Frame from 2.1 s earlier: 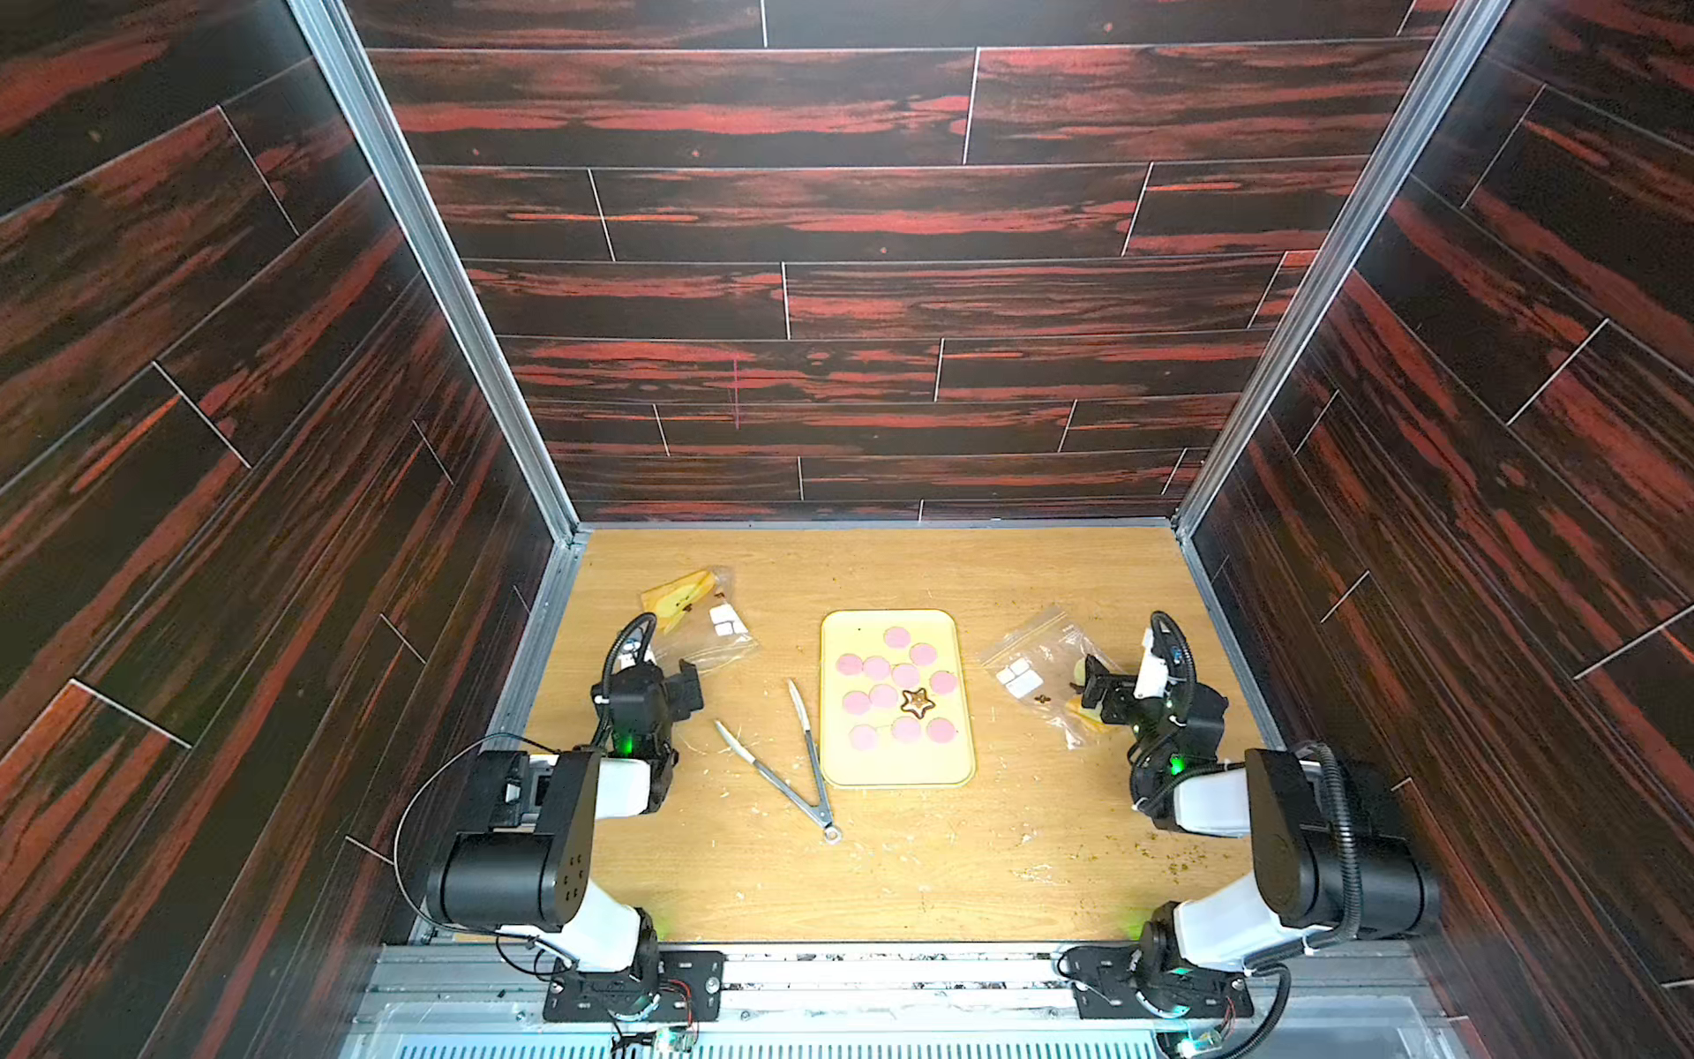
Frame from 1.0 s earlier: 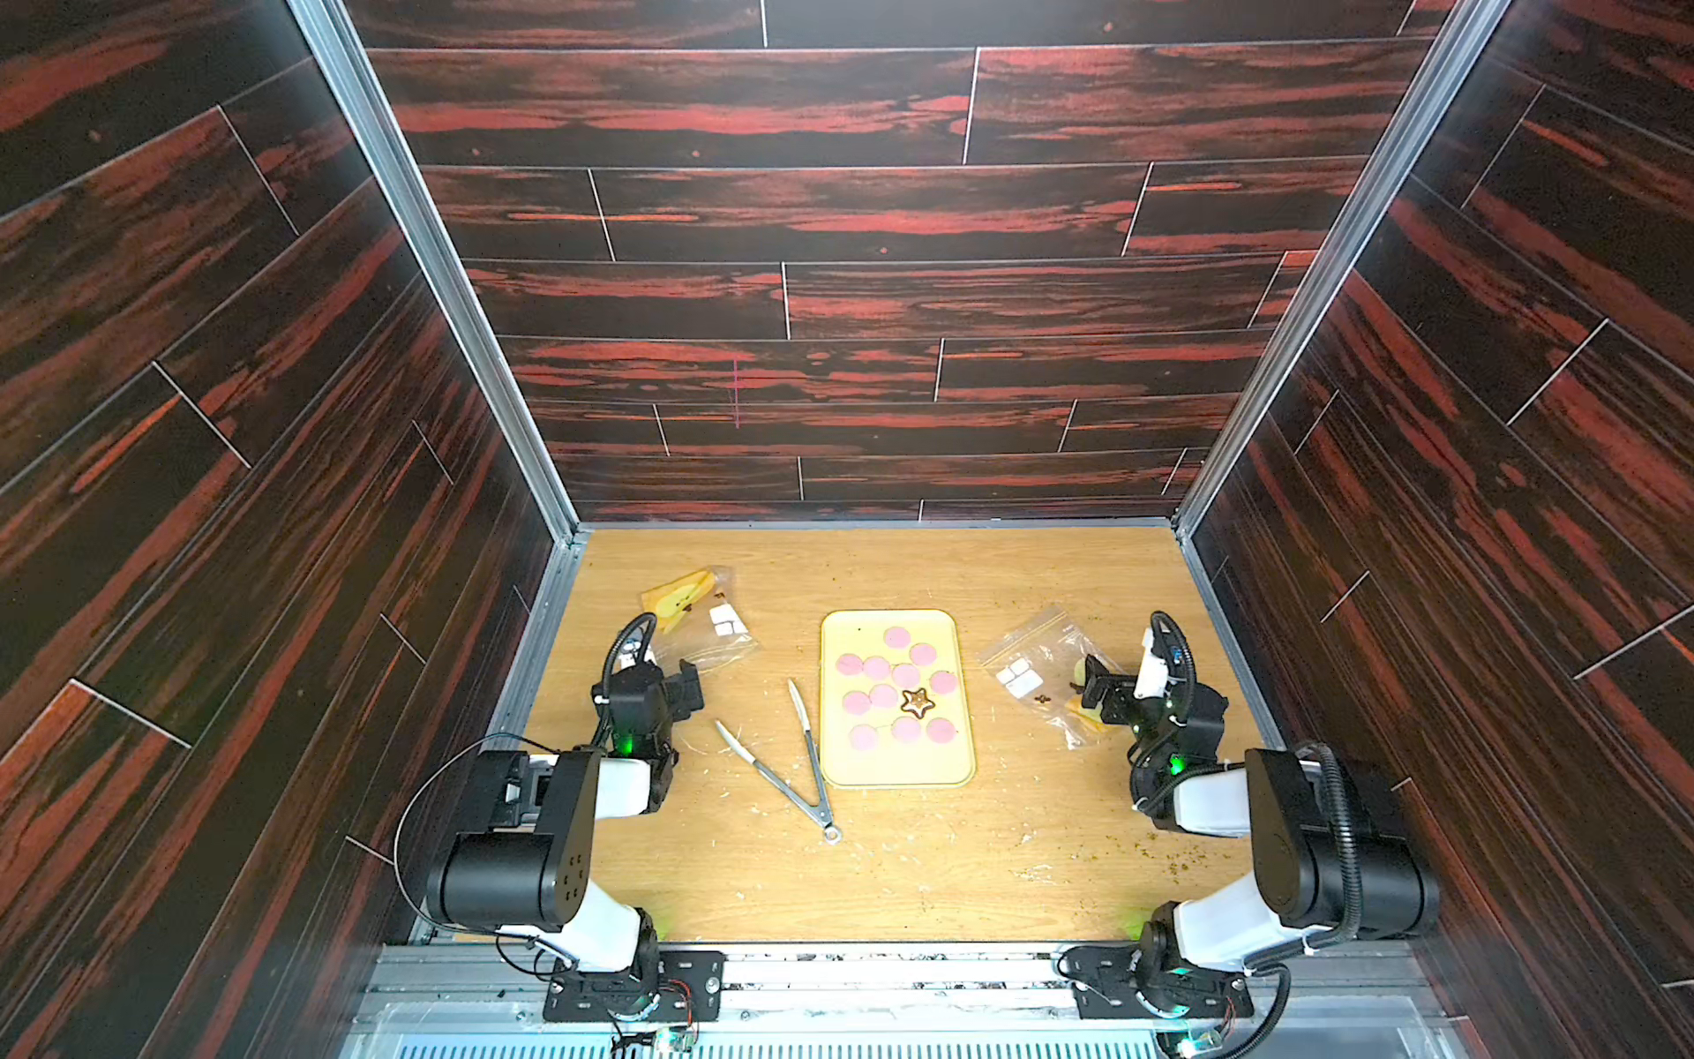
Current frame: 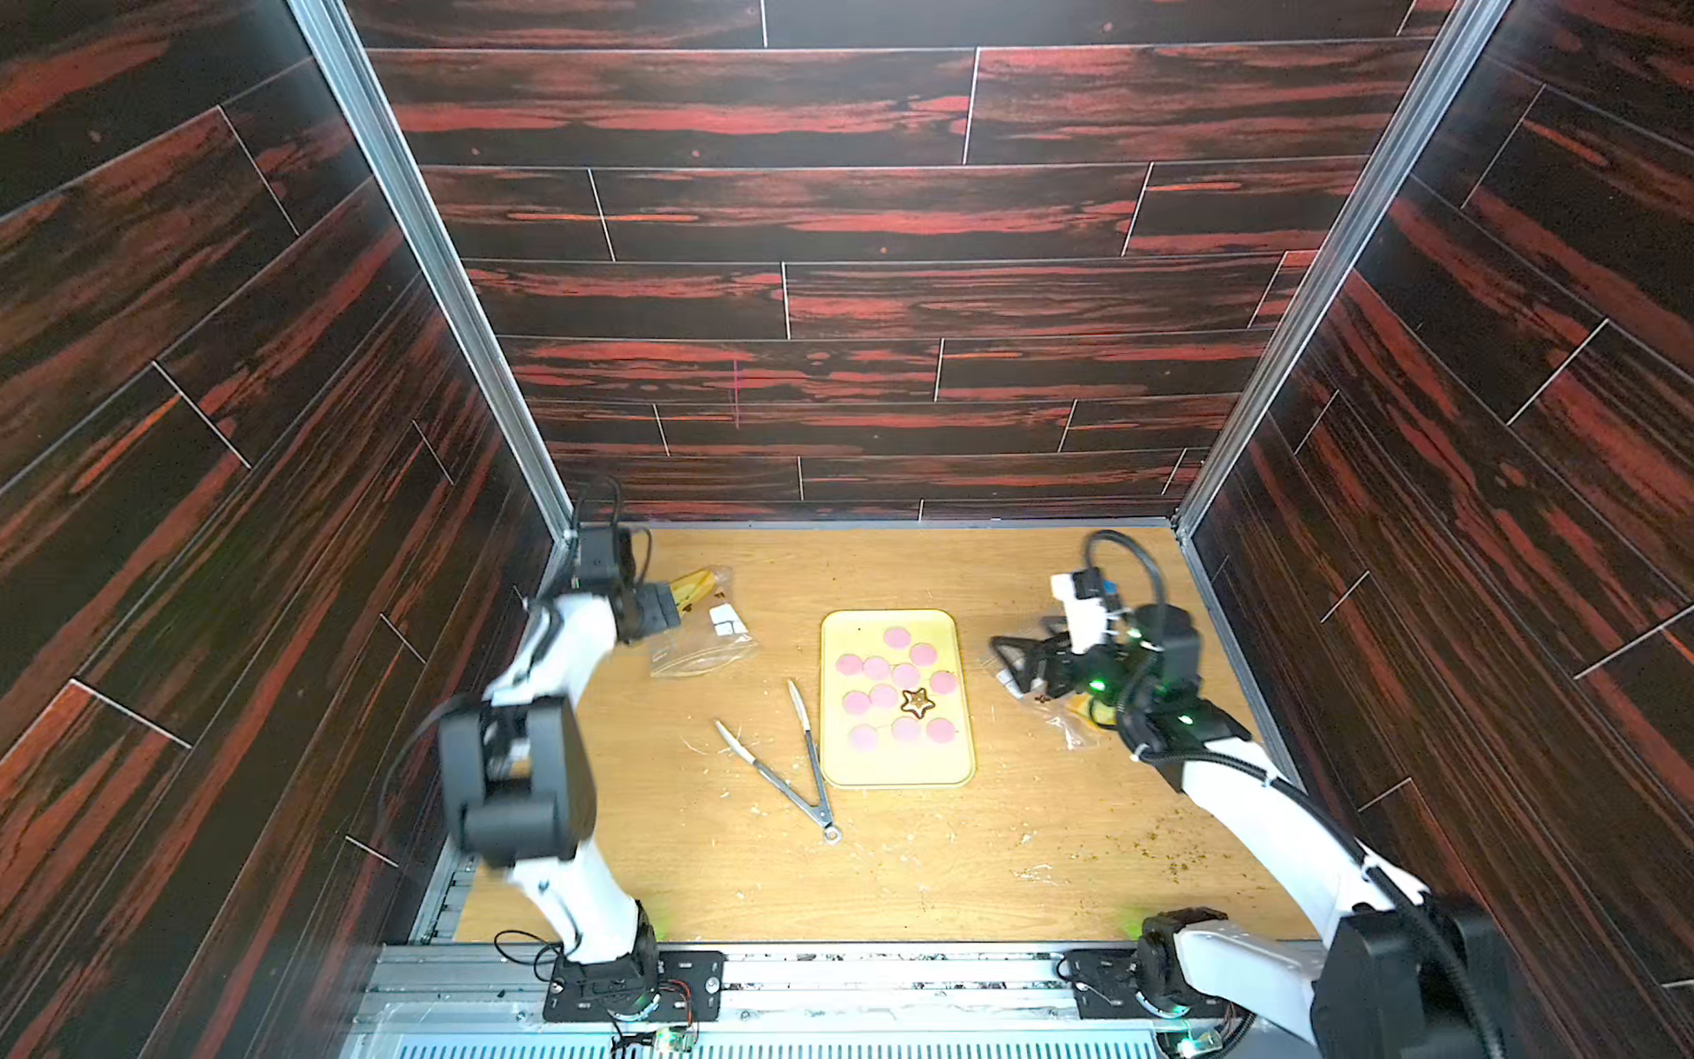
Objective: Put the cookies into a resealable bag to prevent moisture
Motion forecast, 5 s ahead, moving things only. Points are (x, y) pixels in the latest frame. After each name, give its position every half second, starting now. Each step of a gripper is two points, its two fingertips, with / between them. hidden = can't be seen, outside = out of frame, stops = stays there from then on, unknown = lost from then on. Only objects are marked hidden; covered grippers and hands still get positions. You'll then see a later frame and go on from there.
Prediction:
clear resealable bag with yellow print: (694, 620) (695, 620) (696, 620) (705, 614) (706, 601) (719, 623) (729, 643) (730, 645) (747, 636) (774, 626) (769, 629)
robot's left gripper: (605, 631)/(661, 612) (624, 625)/(670, 604) (643, 626)/(680, 604) (673, 616)/(673, 616) (668, 585)/(668, 585) (678, 602)/(678, 602) (687, 617)/(687, 617) (688, 620)/(688, 620) (685, 620)/(688, 617) (636, 611)/(672, 591) (735, 638)/(771, 629)
robot's right gripper: (993, 638)/(1043, 619) (943, 650)/(990, 626) (931, 655)/(977, 631) (929, 656)/(974, 634) (919, 635)/(962, 618) (837, 681)/(877, 636) (752, 693)/(781, 634) (722, 681)/(743, 638) (745, 663)/(745, 662) (783, 599)/(783, 599) (775, 605)/(775, 605)

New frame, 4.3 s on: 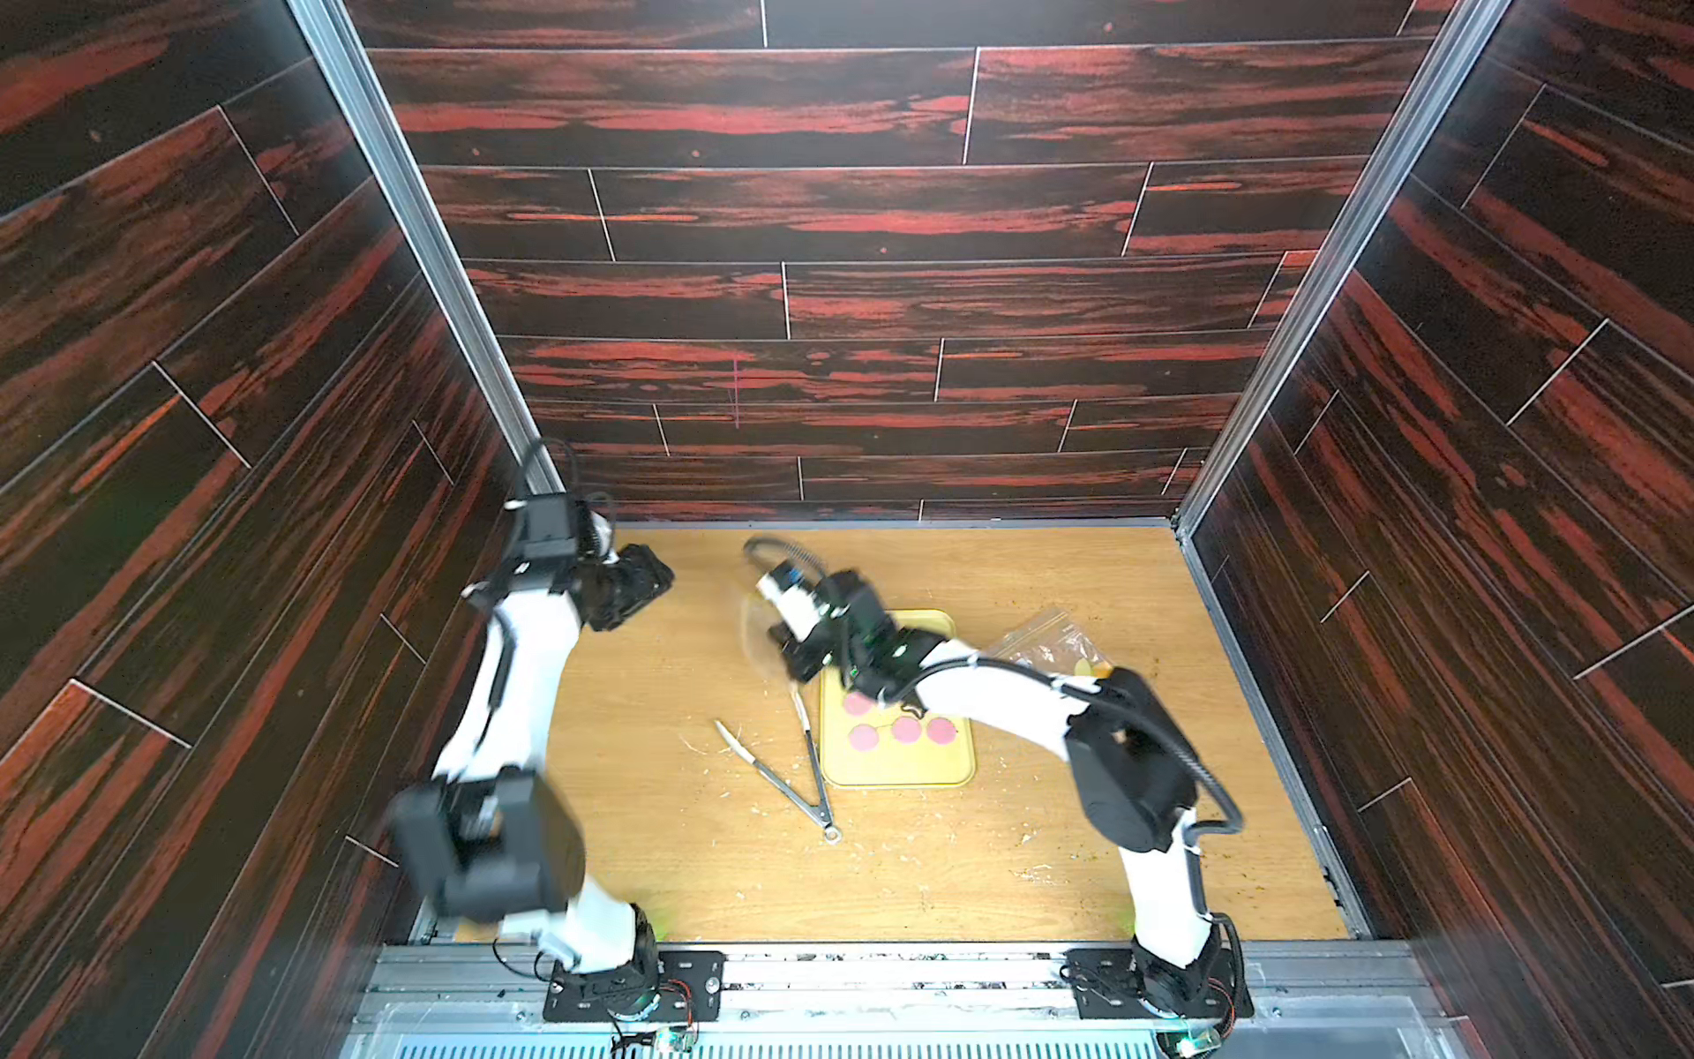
clear resealable bag with yellow print: (776, 625) (771, 628) (767, 631) (764, 642) (761, 658) (761, 660) (764, 647) (760, 651) (754, 654) stops
metal tongs with white tips: (791, 765) (791, 765) (791, 765) (791, 765) (791, 765) (791, 765) (791, 765) (788, 765) (784, 761) (796, 762) (841, 761)
robot's left gripper: (639, 598)/(670, 575) (714, 658)/(751, 646) (746, 625)/(756, 624) (737, 629)/(737, 629) (728, 628)/(728, 628) (737, 634)/(737, 634) (739, 631)/(739, 631) (738, 632)/(738, 632) (726, 635)/(726, 635) (725, 636)/(725, 636) (706, 609)/(706, 609)
robot's right gripper: (771, 621)/(771, 621) (773, 600)/(773, 600) (779, 618)/(779, 618) (783, 616)/(783, 616) (778, 607)/(788, 606) (797, 704)/(834, 675) (801, 813)/(843, 766) (785, 816)/(827, 770) (766, 774)/(807, 736) (779, 766)/(803, 742) (839, 794)/(860, 771)

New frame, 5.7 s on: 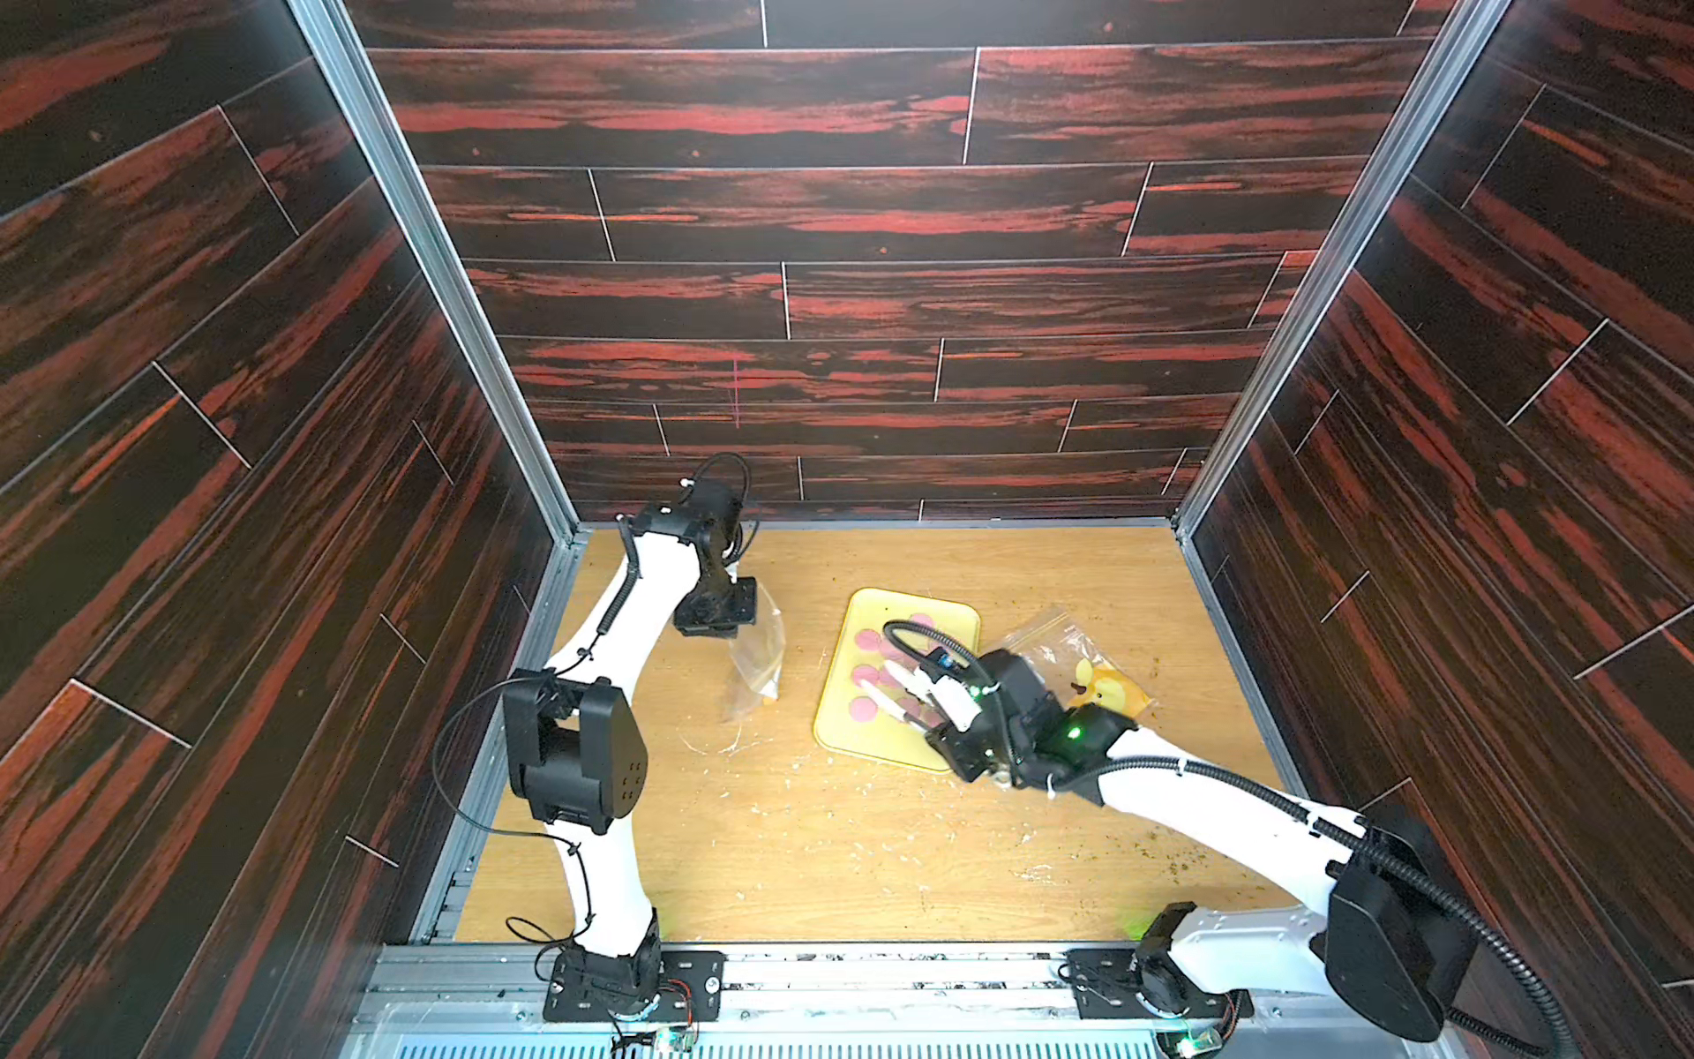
metal tongs with white tips: (924, 717) (918, 696) (913, 691) (915, 691) (914, 698) (915, 694) (915, 691) (912, 689) stops
robot's left gripper: (735, 635)/(735, 635) (768, 638)/(768, 638) (777, 640)/(777, 640) stops
robot's right gripper: (931, 733)/(953, 714) (926, 713)/(948, 693) (914, 706)/(935, 683) (917, 704)/(936, 683) (912, 718)/(927, 695) (919, 710)/(933, 692) (915, 704)/(935, 680) (911, 706)/(930, 682) (901, 706)/(921, 682) (912, 724)/(930, 700) (898, 710)/(916, 687)

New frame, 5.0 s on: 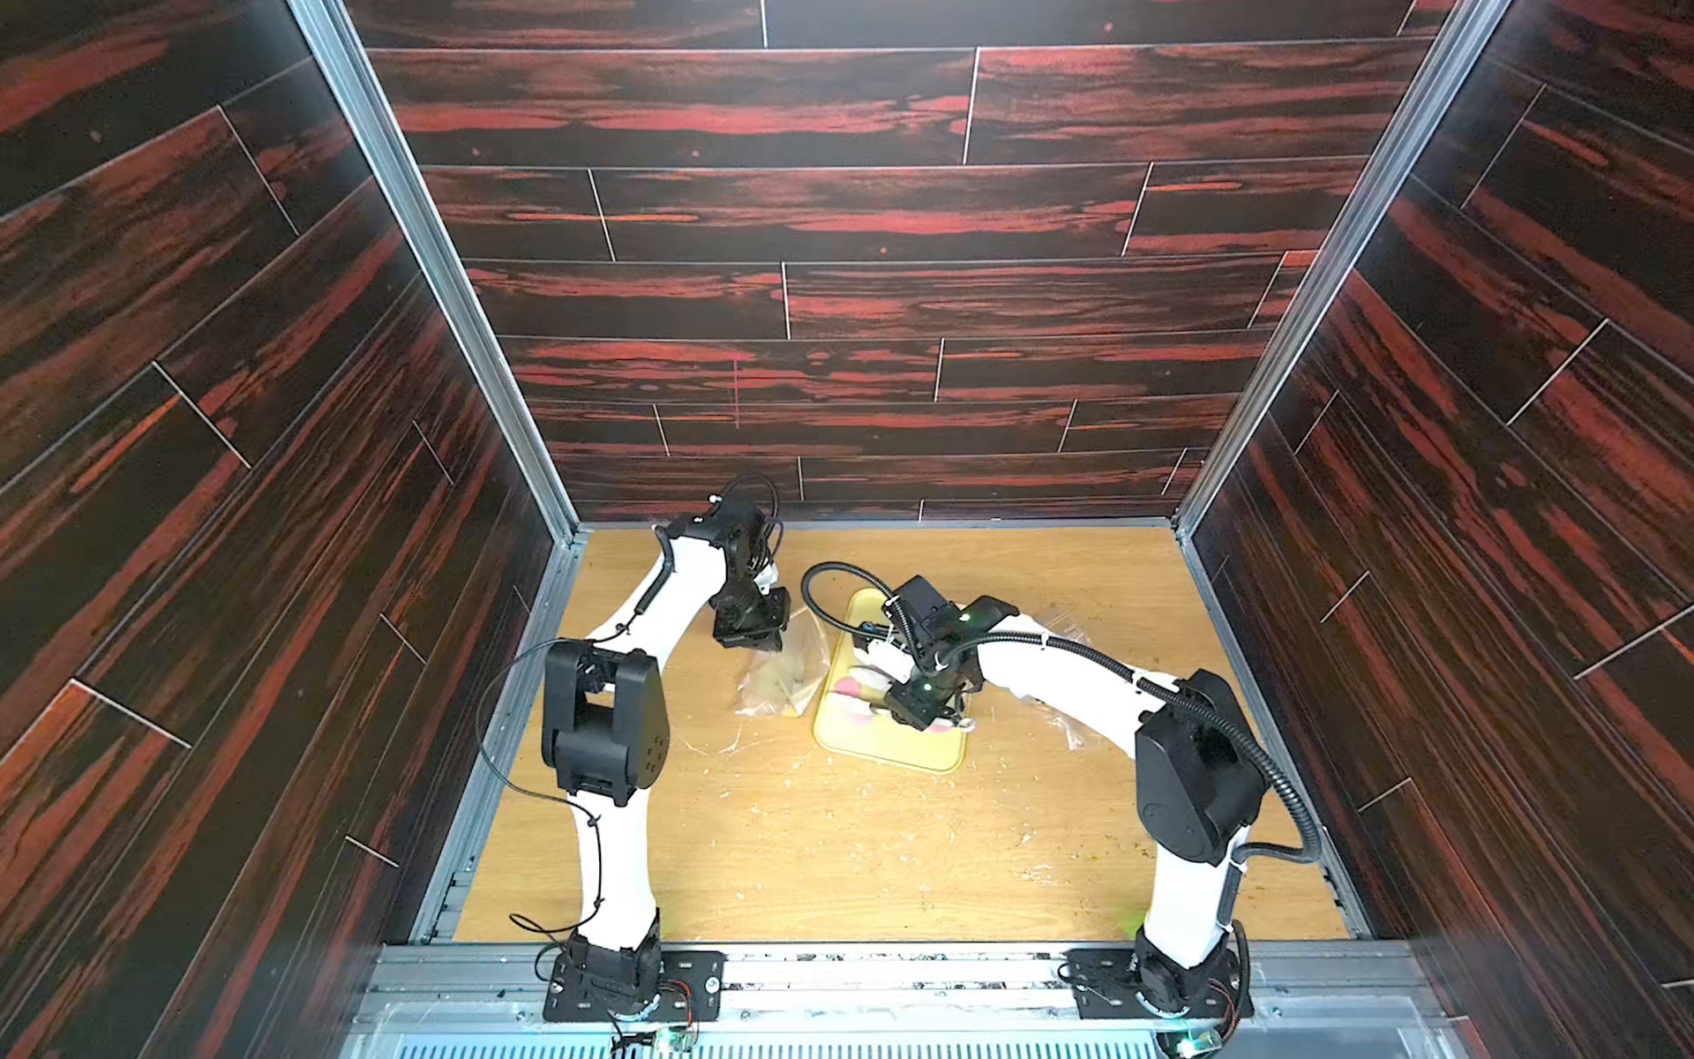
metal tongs with white tips: (900, 694) (903, 696) (911, 695) (915, 676) (889, 666) (927, 702) (926, 716) (923, 707) stops
round pink cookie: (850, 686) (850, 686) (860, 675) (860, 647) (810, 638) (768, 680) (758, 690) stops
robot's right gripper: (898, 710)/(916, 687) (903, 714)/(920, 692) (912, 707)/(928, 687) (918, 682)/(934, 663) (880, 670)/(898, 648) (935, 703)/(956, 679) (933, 740)/(952, 715) (929, 733)/(943, 712) (923, 703)/(939, 682) (912, 740)/(926, 712) (921, 720)/(936, 694)

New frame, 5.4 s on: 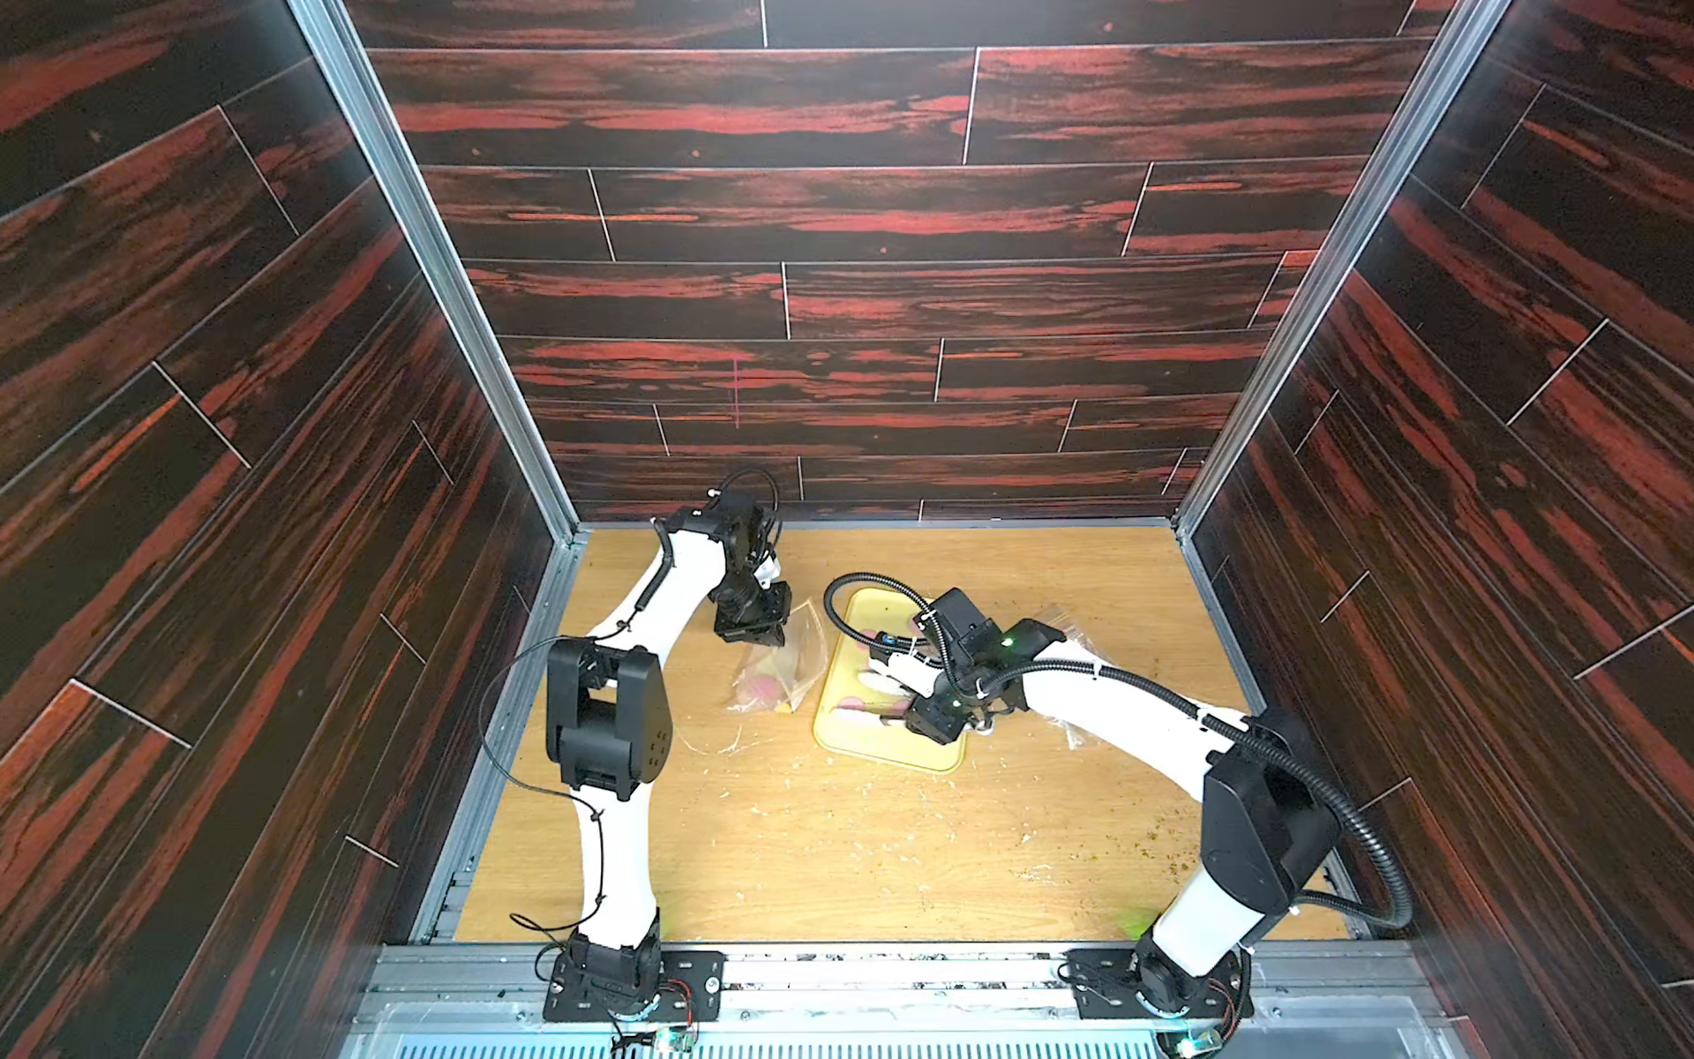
metal tongs with white tips: (911, 704) (909, 708) (913, 710) (908, 679) (871, 659) (946, 677) (938, 684) (933, 680) (929, 673) (924, 654) (876, 659)
round pink cookie: (850, 707) (854, 704) (862, 694) (848, 658) (786, 680) (769, 688) stops
round pink cookie: hidden hidden hidden (881, 665) (881, 665) (881, 665) (881, 665) (885, 662) (883, 650) (868, 627) (799, 670)
robot's right gripper: (911, 721)/(929, 691) (910, 727)/(926, 700) (914, 723)/(928, 700) (912, 681)/(929, 657) (877, 669)/(897, 641) (950, 700)/(972, 676) (938, 698)/(960, 676) (929, 692)/(949, 671) (931, 688)/(948, 669) (927, 661)/(946, 641) (881, 668)/(901, 642)

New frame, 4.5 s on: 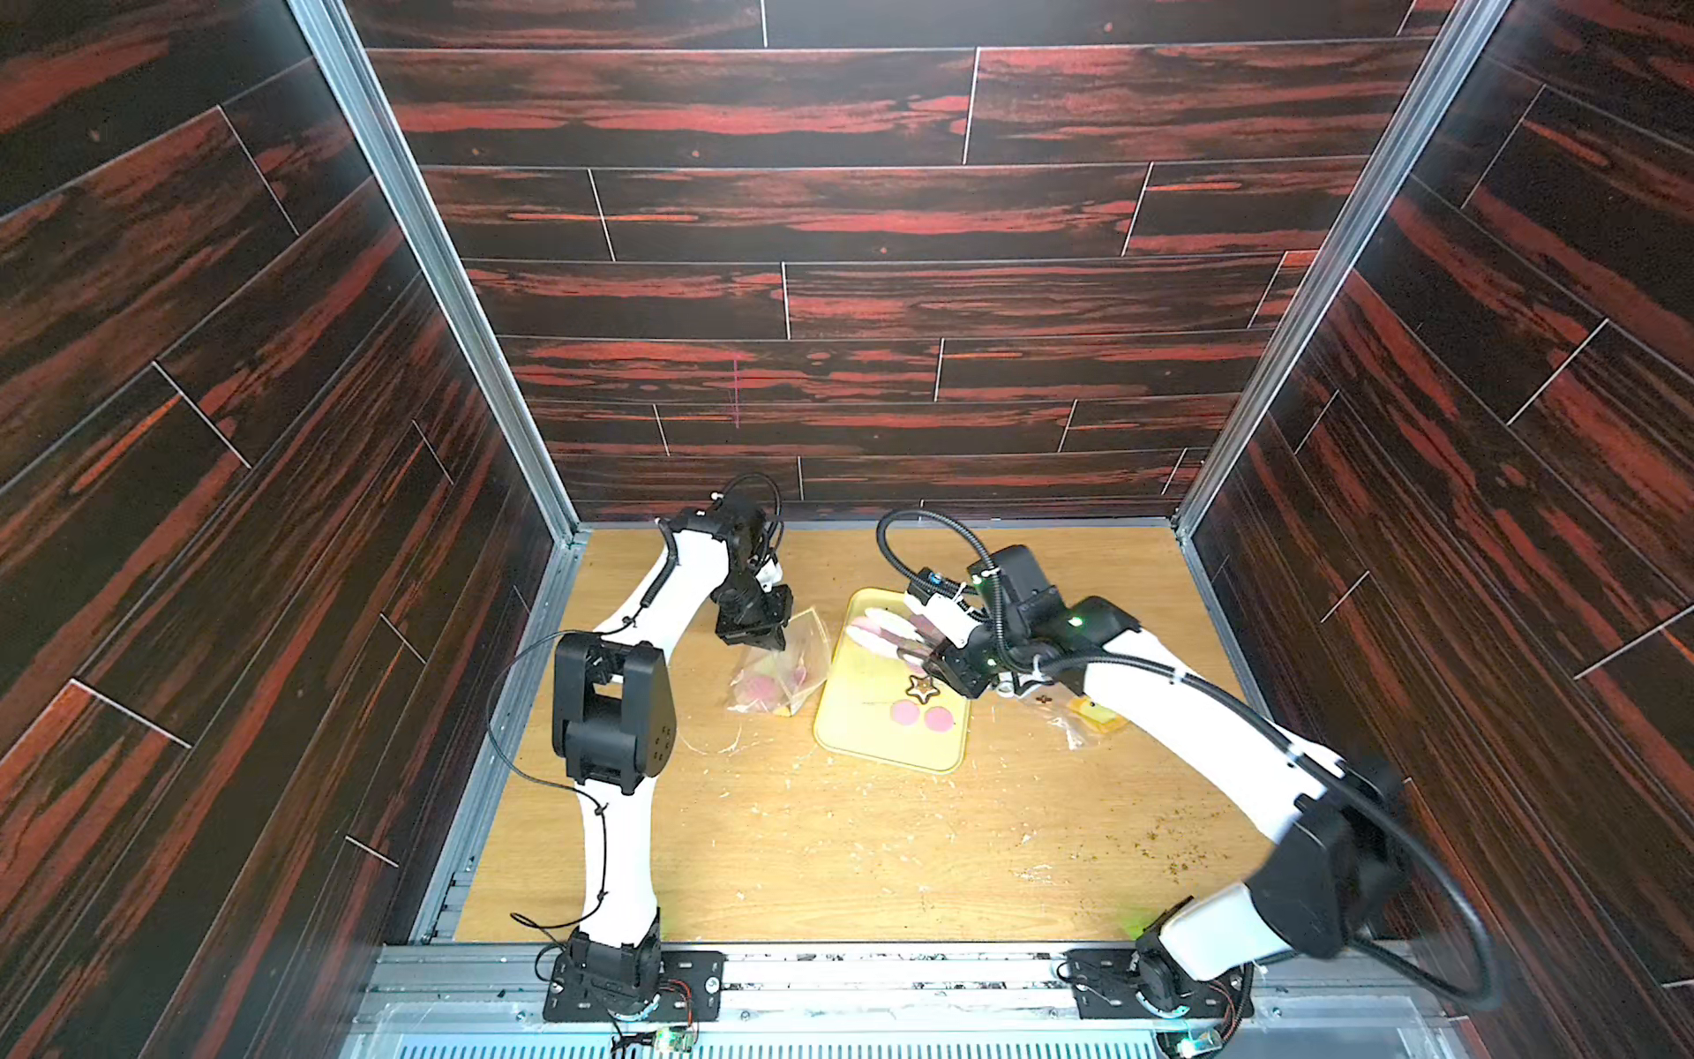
metal tongs with white tips: (924, 654) (876, 659) (953, 670) (949, 664) (944, 659) (946, 652) (940, 644) (887, 647) (899, 653) (944, 660) (924, 649)
round pink cookie: (868, 627) (799, 670) (789, 680) stops
round pink cookie: hidden hidden (892, 638) (893, 636) (894, 634) (898, 628) (887, 620) (818, 632) (797, 672) stops
robot's right gripper: (928, 661)/(946, 641) (881, 668)/(901, 643) (956, 681)/(980, 659) (948, 665)/(971, 644) (941, 661)/(961, 641) (945, 658)/(963, 640) (948, 636)/(966, 618) (885, 653)/(902, 631) (921, 657)/(942, 633) (938, 667)/(959, 645) (915, 655)/(934, 634)

